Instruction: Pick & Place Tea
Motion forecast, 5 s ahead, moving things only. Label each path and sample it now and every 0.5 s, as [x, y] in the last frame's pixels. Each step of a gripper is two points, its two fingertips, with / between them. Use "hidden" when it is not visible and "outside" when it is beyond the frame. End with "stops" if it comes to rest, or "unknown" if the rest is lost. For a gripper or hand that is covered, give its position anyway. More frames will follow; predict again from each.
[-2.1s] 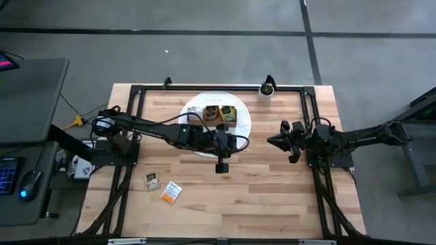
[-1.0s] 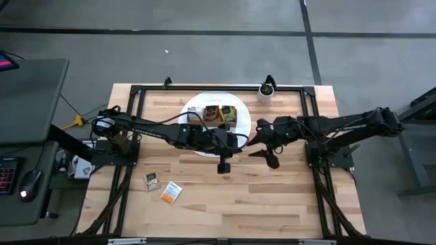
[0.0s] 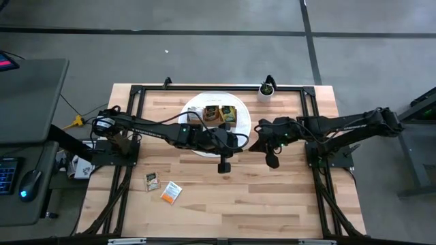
yellow tea packet: hidden [241, 147] [240, 138] [228, 120] [228, 115] [228, 113] [228, 114] stops
robot's left gripper: [242, 149]/[242, 149] [241, 143]/[241, 145] [219, 128]/[220, 137] [209, 124]/[209, 133] [196, 124]/[197, 133] [189, 125]/[190, 133] [189, 125]/[190, 134] [189, 125]/[190, 134] [189, 125]/[190, 134] [186, 127]/[186, 136] [185, 130]/[185, 138]
robot's right gripper: [248, 150]/[248, 150] [248, 149]/[248, 149] [245, 139]/[245, 139] [232, 120]/[232, 120] [232, 110]/[232, 110] [228, 114]/[228, 114] [230, 111]/[230, 111] [231, 111]/[231, 111] [231, 114]/[231, 113] [230, 115]/[232, 110] [235, 102]/[238, 96]

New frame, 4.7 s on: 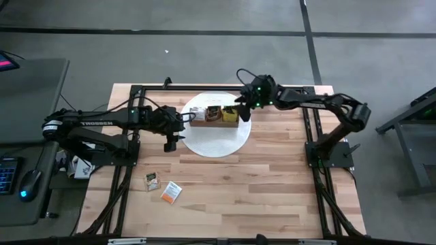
robot's left gripper: [185, 128]/[185, 136] [185, 132]/[184, 140] [183, 140]/[183, 148] [186, 143]/[185, 151] [186, 142]/[185, 150] [185, 142]/[184, 151] [183, 148]/[182, 156] [178, 163]/[175, 170] [175, 176]/[170, 183] [178, 182]/[173, 188] [177, 183]/[173, 187]
robot's right gripper: [231, 109]/[233, 103] [241, 104]/[243, 99] [260, 114]/[260, 109] [265, 125]/[264, 121] [271, 125]/[271, 121] [284, 122]/[282, 117] [275, 133]/[275, 129] stops

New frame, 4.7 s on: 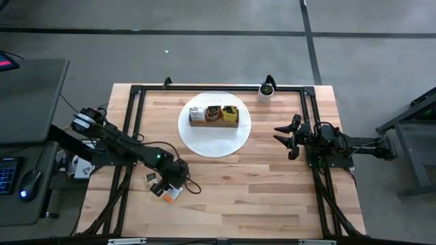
white and orange tea packet: [172, 193] [175, 188] [178, 182] hidden hidden [201, 118] [200, 117] [199, 117] hidden hidden hidden
robot's left gripper: [179, 182]/[174, 189] [177, 183]/[175, 184] [180, 176]/[180, 176] [191, 159]/[191, 159] [193, 132]/[193, 132] [196, 113]/[196, 113] [197, 111]/[197, 111] [196, 109]/[196, 109] [197, 106]/[197, 106] [198, 109]/[198, 109] [198, 113]/[198, 113]

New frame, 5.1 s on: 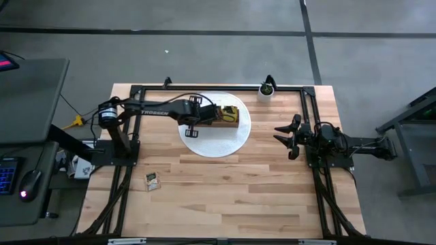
robot's left gripper: [197, 115]/[197, 115] [198, 116]/[198, 116] [203, 110]/[202, 114] [196, 108]/[195, 115] [176, 120]/[176, 127] [160, 156]/[159, 162] [157, 171]/[156, 177] stops

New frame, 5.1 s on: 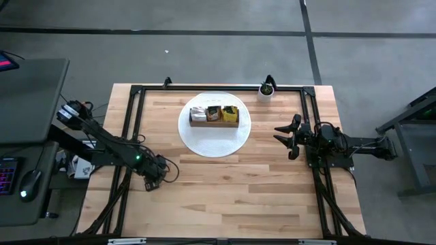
robot's left gripper: [154, 172]/[155, 178] [153, 171]/[155, 177] [153, 173]/[154, 177] [154, 176]/[154, 176] [159, 172]/[159, 172] [171, 163]/[171, 163] [186, 134]/[186, 134] [213, 114]/[213, 114] [220, 108]/[220, 108] [221, 105]/[221, 105] [217, 108]/[217, 108]

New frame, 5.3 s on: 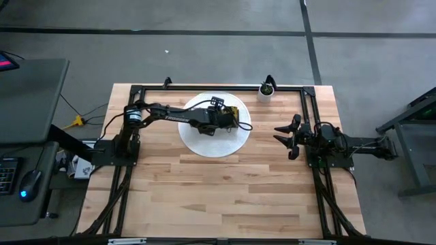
robot's left gripper: [216, 110]/[216, 110] [217, 111]/[217, 113] [220, 106]/[218, 113] [226, 100]/[225, 105] [219, 105]/[219, 105] [195, 126]/[195, 126] [173, 133]/[173, 133] [163, 138]/[163, 138] [168, 144]/[168, 144] [169, 151]/[169, 151] [170, 152]/[170, 152]

